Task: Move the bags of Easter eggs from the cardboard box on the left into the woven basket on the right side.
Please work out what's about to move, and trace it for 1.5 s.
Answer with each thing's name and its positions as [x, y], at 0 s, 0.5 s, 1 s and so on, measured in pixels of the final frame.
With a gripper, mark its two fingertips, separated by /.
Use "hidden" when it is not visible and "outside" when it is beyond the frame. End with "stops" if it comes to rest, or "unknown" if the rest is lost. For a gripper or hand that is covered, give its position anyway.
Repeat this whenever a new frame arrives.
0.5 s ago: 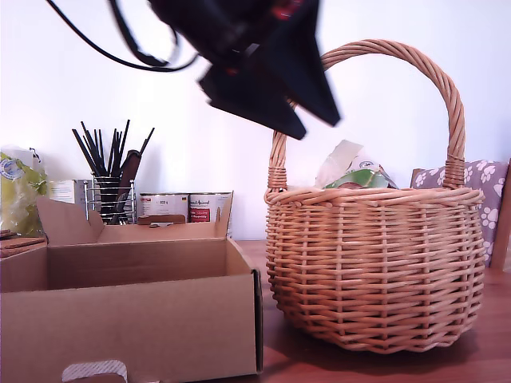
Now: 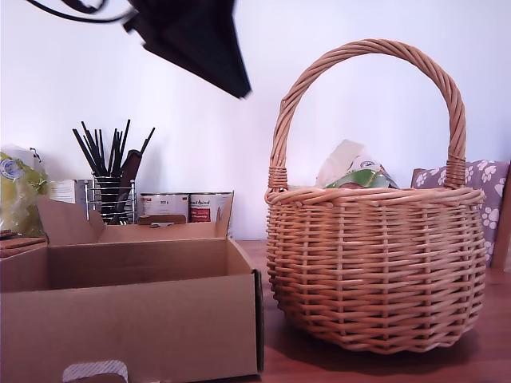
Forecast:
left gripper: [241, 96]/[248, 92] [124, 96]/[129, 92] [54, 84]/[58, 79] outside

